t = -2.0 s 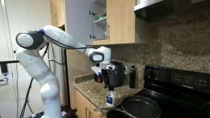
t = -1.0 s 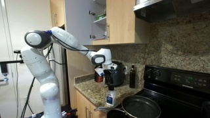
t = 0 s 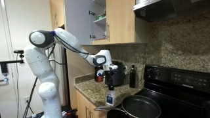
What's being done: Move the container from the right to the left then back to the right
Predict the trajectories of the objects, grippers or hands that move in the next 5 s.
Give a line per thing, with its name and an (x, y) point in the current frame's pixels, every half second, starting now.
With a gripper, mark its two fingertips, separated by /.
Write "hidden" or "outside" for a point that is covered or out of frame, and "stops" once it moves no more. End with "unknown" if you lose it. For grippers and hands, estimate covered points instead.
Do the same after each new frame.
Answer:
clear salt container with blue label and black cap: (111, 97) (111, 97) (111, 97) (111, 97) (111, 97) (111, 97) (110, 96) (103, 88) (96, 82) (89, 79) (85, 78)
gripper: (113, 89)/(112, 86) (114, 89)/(113, 85) (112, 88)/(111, 83) (111, 89)/(110, 84) (111, 89)/(110, 85) (113, 90)/(112, 87) (113, 91)/(112, 88) (105, 80)/(103, 78) (100, 77)/(98, 75) (89, 73)/(86, 72) (88, 74)/(85, 73)

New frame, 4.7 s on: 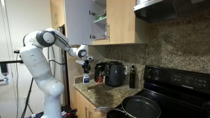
gripper: (88, 73)/(85, 72) (86, 74)/(83, 73) (87, 74)/(84, 74) (87, 75)/(84, 74) (88, 72)/(84, 70) (90, 71)/(86, 69) (89, 71)/(85, 70) (88, 73)/(85, 71) (87, 79)/(83, 77) (90, 77)/(86, 77) (91, 76)/(87, 76)

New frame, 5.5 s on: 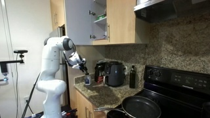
clear salt container with blue label and black cap: (88, 79) (88, 80) (88, 80) (88, 80) (88, 80) (88, 80) (88, 80) (88, 80) (90, 79) (91, 78) (92, 79)
gripper: (87, 72)/(83, 72) (82, 68)/(80, 68) (84, 68)/(81, 68) (87, 70)/(85, 69) (88, 73)/(85, 73) (89, 74)/(86, 73) (89, 75)/(87, 74) (89, 75)/(87, 74) (90, 75)/(89, 74) (91, 72)/(91, 71) (91, 73)/(91, 72)

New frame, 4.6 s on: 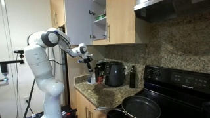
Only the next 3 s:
clear salt container with blue label and black cap: (91, 78) (92, 80) (98, 85) (105, 91) (112, 97) (115, 96) (115, 96)
gripper: (91, 72)/(91, 71) (91, 74)/(92, 73) (100, 80)/(102, 79) (102, 83)/(105, 81) (110, 89)/(115, 87) (113, 89)/(117, 87) (112, 88)/(117, 87)

